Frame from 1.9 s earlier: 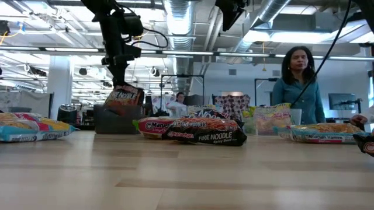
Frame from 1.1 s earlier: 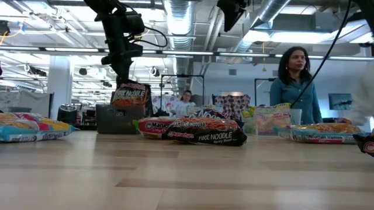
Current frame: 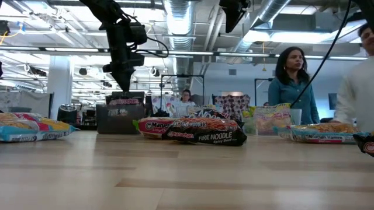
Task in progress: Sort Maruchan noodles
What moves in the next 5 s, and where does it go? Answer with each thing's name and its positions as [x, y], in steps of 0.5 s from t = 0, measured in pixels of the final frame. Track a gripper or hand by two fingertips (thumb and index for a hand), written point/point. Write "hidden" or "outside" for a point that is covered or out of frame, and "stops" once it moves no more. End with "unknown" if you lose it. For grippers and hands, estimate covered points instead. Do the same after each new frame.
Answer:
human hand: [336, 125]/[329, 124] [345, 124]/[338, 123] [352, 124]/[345, 123] [355, 125]/[349, 124] [358, 125]/[351, 124] [356, 125]/[349, 123] [349, 124]/[342, 122] [344, 123]/[337, 122] [345, 123]/[338, 122] [350, 124]/[343, 123] [357, 126]/[350, 124]
robot's left gripper: [126, 91]/[127, 91] [130, 81]/[133, 80] [122, 83]/[123, 80] [120, 95]/[121, 94] [123, 96]/[124, 95] [123, 105]/[125, 105] [128, 104]/[131, 103] [125, 85]/[127, 84] [129, 54]/[130, 52] [133, 45]/[134, 42] [132, 43]/[132, 39]
robot's right gripper: [227, 33]/[229, 32] [227, 34]/[229, 32] [230, 35]/[232, 33] [230, 34]/[232, 33] [229, 33]/[231, 32] [229, 33]/[231, 32] [229, 33]/[231, 32] [231, 33]/[233, 33] [240, 19]/[241, 24] [282, 21]/[284, 27] [319, 37]/[321, 43]

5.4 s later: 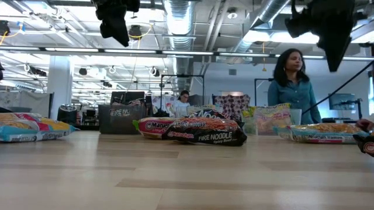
yellow and blue ramen packet: [322, 133] [322, 133] [322, 133] [319, 131] [302, 119] [285, 107] [264, 92] [232, 66] [209, 47] [210, 38] [208, 46]
robot's left gripper: [127, 45]/[127, 41] [126, 46]/[127, 42] [126, 46]/[127, 42] [126, 46]/[126, 42] [126, 46]/[126, 42] [119, 48]/[119, 44] [119, 48]/[119, 44] [119, 48]/[119, 44] [119, 48]/[120, 44] [119, 48]/[120, 44] [120, 51]/[120, 48]
robot's right gripper: [333, 67]/[334, 73] [324, 100]/[331, 102] [315, 114]/[324, 115] [317, 135]/[327, 132] [318, 135]/[321, 134] [301, 118]/[301, 118] [262, 83]/[262, 83] [229, 60]/[229, 60] [208, 42]/[208, 42] [215, 36]/[215, 36] [211, 46]/[211, 46]

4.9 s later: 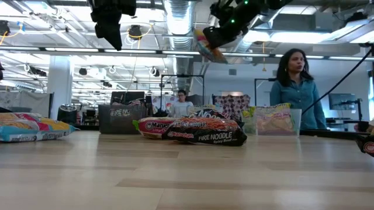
yellow and blue ramen packet: [209, 46] [203, 45] [194, 37] [193, 37] [195, 39] [193, 38] [192, 37] [192, 38] [191, 40] [187, 49] [183, 47]
robot's left gripper: [120, 50]/[120, 47] [126, 52]/[127, 49] [155, 35]/[159, 27] [167, 37]/[172, 27] [175, 35]/[180, 24] [182, 35]/[186, 24] [183, 33]/[185, 24] [183, 30]/[184, 27] [183, 32]/[183, 32] [177, 44]/[177, 43] [174, 40]/[174, 40]
robot's right gripper: [211, 46]/[211, 46] [207, 44]/[208, 44] [202, 37]/[202, 37] [201, 37]/[202, 36] [203, 39]/[203, 39] [203, 39]/[203, 39] [201, 36]/[201, 36] [202, 37]/[202, 35] [203, 37]/[206, 33] [214, 28]/[219, 22] [219, 28]/[225, 22]

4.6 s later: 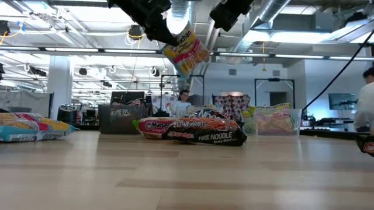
yellow and blue ramen packet: [186, 51] [182, 46] [183, 30] [188, 47] [192, 64] [194, 79] [192, 92] [191, 104] [193, 114] stops
robot's left gripper: [177, 44]/[177, 44] [174, 39]/[174, 39] [175, 24]/[175, 25] [176, 17]/[176, 17] [186, 52]/[186, 52] [188, 75]/[188, 75] [188, 89]/[188, 89] [188, 96]/[188, 96] [191, 94]/[190, 95] [190, 94]/[189, 93] [194, 95]/[192, 95]
robot's right gripper: [215, 27]/[220, 21] [220, 29]/[225, 23] [221, 32]/[227, 26] [221, 32]/[227, 27] [221, 33]/[228, 27] [224, 37]/[231, 32] stops

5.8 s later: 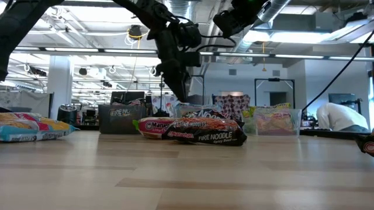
yellow and blue ramen packet: [195, 116] [195, 117] [199, 116] [204, 115] [205, 112] [203, 112] [202, 113] [202, 113] [202, 113] [204, 114] [207, 116]
clear plastic bin: [199, 120] [199, 120] [203, 120] [207, 120] stops
robot's left gripper: [185, 101]/[184, 101] [185, 105]/[184, 105] [189, 112]/[189, 113] [194, 106]/[194, 107] [193, 103]/[194, 103] [194, 99]/[194, 100] [182, 99]/[181, 98] [191, 98]/[190, 97] [195, 100]/[195, 99] [205, 103]/[205, 103] [207, 111]/[208, 111]

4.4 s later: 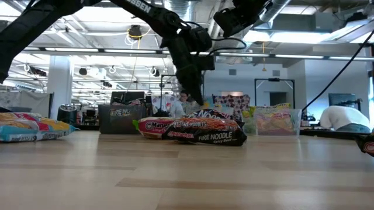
robot's left gripper: [202, 104]/[202, 104] [208, 111]/[208, 112] [208, 107]/[209, 107] [210, 103]/[211, 103] [203, 83]/[204, 82] [189, 46]/[189, 44] [168, 11]/[168, 8] outside outside [99, 13]/[99, 11] [89, 29]/[88, 27]
robot's right gripper: [223, 37]/[230, 33] [223, 36]/[230, 32] [224, 37]/[231, 33] [224, 37]/[231, 33] [221, 37]/[229, 34] [221, 33]/[228, 30] [218, 34]/[225, 32] [207, 40]/[214, 40] [189, 34]/[193, 38] [181, 20]/[185, 23] outside/[188, 4]

